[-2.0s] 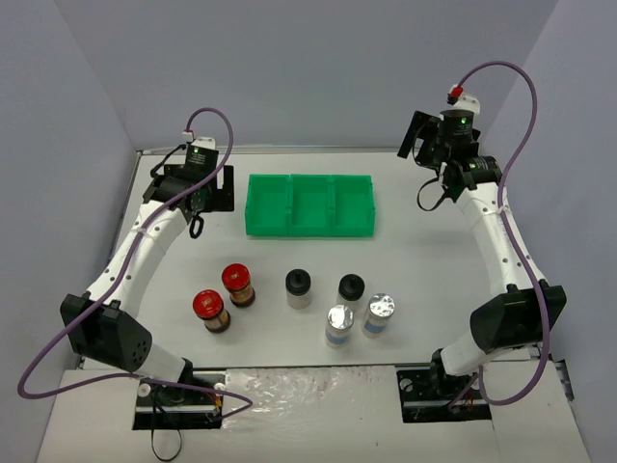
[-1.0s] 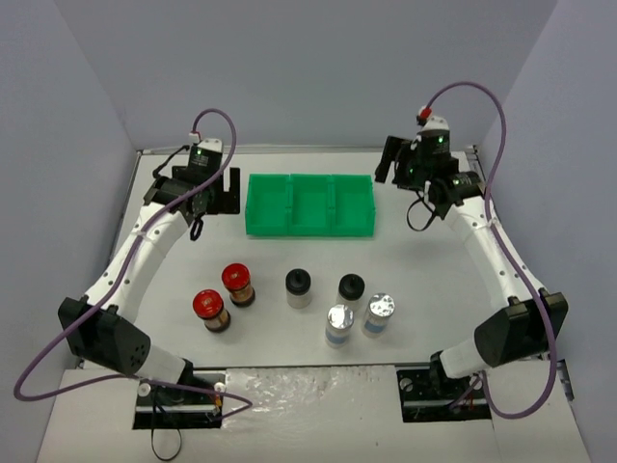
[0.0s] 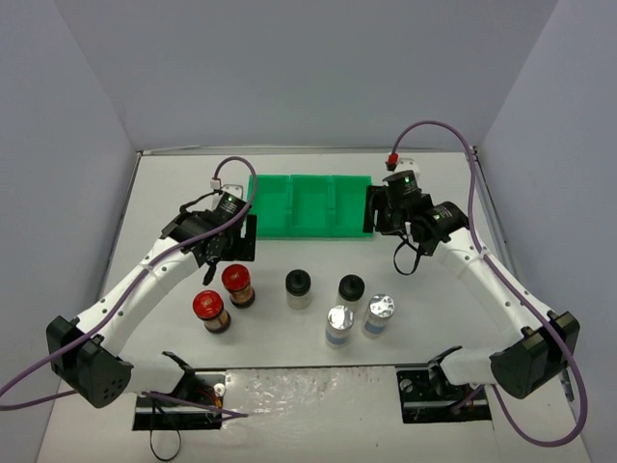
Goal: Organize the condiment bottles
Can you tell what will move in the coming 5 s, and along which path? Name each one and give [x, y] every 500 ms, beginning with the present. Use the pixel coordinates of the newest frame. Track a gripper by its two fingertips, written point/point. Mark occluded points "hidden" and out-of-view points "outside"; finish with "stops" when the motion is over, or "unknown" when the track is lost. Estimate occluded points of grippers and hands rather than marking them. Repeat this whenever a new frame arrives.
red-lidded sauce jar: [238, 285] [238, 285] [238, 285] [238, 285] [237, 285] [237, 257] [252, 212] [255, 186] [266, 181] [272, 178] [272, 180]
robot's left gripper: [214, 251]/[246, 253] [218, 271]/[249, 272] [224, 280]/[254, 281] [229, 280]/[252, 281] [228, 280]/[251, 281] [227, 253]/[252, 254] [249, 206]/[272, 210] [249, 180]/[271, 182] [262, 174]/[283, 178] stops

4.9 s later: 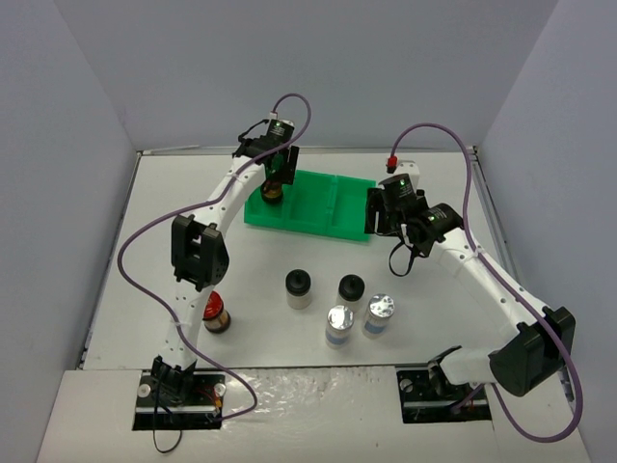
red-lidded sauce jar: [211, 311] [211, 311] [211, 311] [211, 311] [211, 311] [211, 311] [211, 311] [211, 311] [213, 310] [215, 308] [232, 260]
robot's left gripper: [267, 175]/[286, 179] [269, 172]/[288, 176] [269, 175]/[289, 178] [270, 174]/[289, 177] [264, 167]/[291, 171] [239, 172]/[270, 175] [197, 267]/[231, 264] [194, 309]/[226, 299] [202, 312]/[228, 303] [204, 311]/[227, 303] [217, 254]/[242, 250]

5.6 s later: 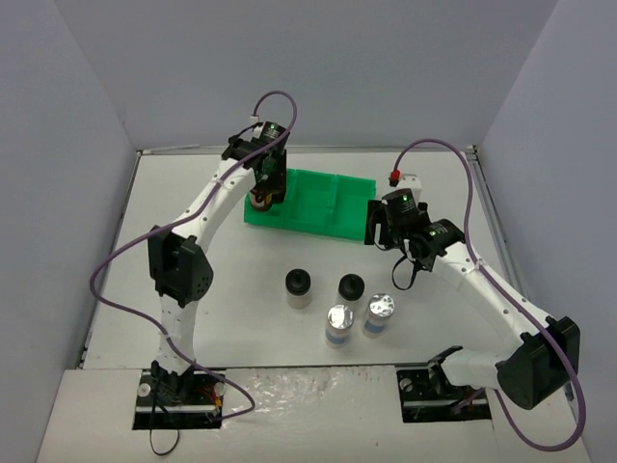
red-lidded sauce jar: [258, 189] [266, 185] [268, 197] stops
robot's left gripper: [253, 187]/[275, 187] [259, 181]/[280, 182] [261, 196]/[281, 197] [260, 195]/[280, 195] [260, 195]/[281, 195] [255, 192]/[284, 192] [239, 179]/[271, 178] [230, 185]/[263, 185] stops
robot's right gripper: [370, 234]/[398, 235] [371, 233]/[399, 235] [371, 233]/[399, 235] [371, 233]/[399, 235] [371, 236]/[399, 237] [371, 238]/[400, 239] [375, 243]/[405, 245] [382, 276]/[413, 279] [362, 302]/[392, 301] [363, 308]/[390, 308] [370, 309]/[392, 309]

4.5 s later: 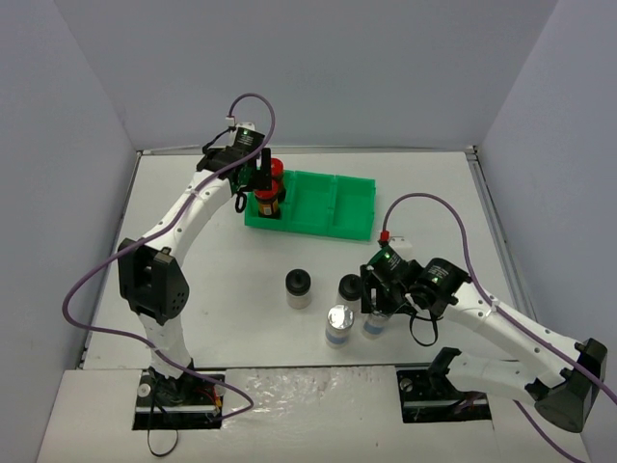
silver-lidded shaker with blue label: [378, 314] [378, 314] [380, 302] [380, 255] [377, 192] [362, 183] [359, 188] [357, 190] [357, 189] [357, 188] hidden
robot's right gripper: [363, 308]/[390, 308] [370, 309]/[392, 309] [373, 304]/[392, 305] [372, 242]/[393, 245] [371, 193]/[391, 196] [349, 169]/[368, 171] [351, 178]/[368, 180] [348, 179]/[365, 182] [346, 178]/[365, 181] [339, 179]/[367, 183] [345, 239]/[378, 239]

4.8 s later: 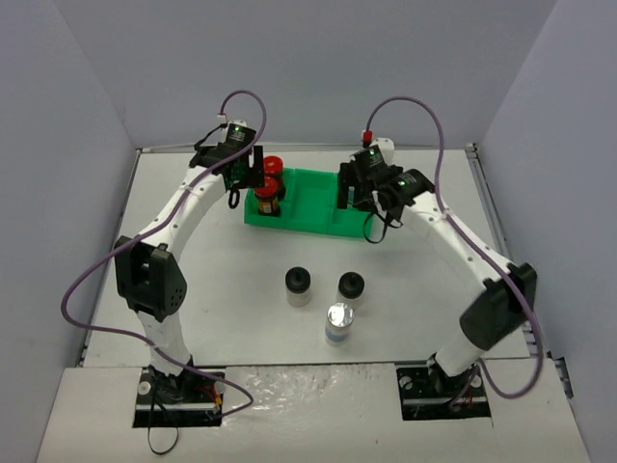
silver-lidded shaker with blue label: [338, 324] [338, 325] [338, 326] [338, 326] [338, 324] [326, 291] [331, 234] [354, 205] [355, 204] [353, 208] [352, 208]
robot's right gripper: [344, 202]/[376, 204] [344, 298]/[376, 293] [329, 321]/[360, 312] [324, 326]/[354, 317] [328, 325]/[347, 319] [303, 293]/[323, 286] [325, 229]/[346, 227] [342, 197]/[362, 199] [342, 194]/[361, 196] [344, 205]/[362, 207] [340, 205]/[358, 206]

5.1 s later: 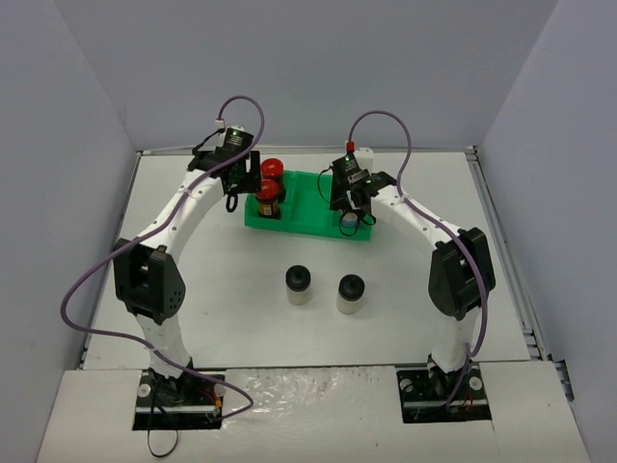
black-capped clear bottle: [298, 285] [298, 285] [298, 285] [298, 285] [296, 286] [284, 290] [281, 290] [281, 290] [281, 290] [281, 290] [294, 243]
robot's right gripper: [339, 205]/[357, 206] [339, 204]/[357, 206] [339, 205]/[364, 207] [335, 206]/[362, 207] [302, 256]/[331, 248] [287, 276]/[318, 265] [284, 259]/[318, 249] [266, 285]/[298, 271] [266, 297]/[296, 282] [270, 295]/[289, 286] [276, 259]/[297, 252]

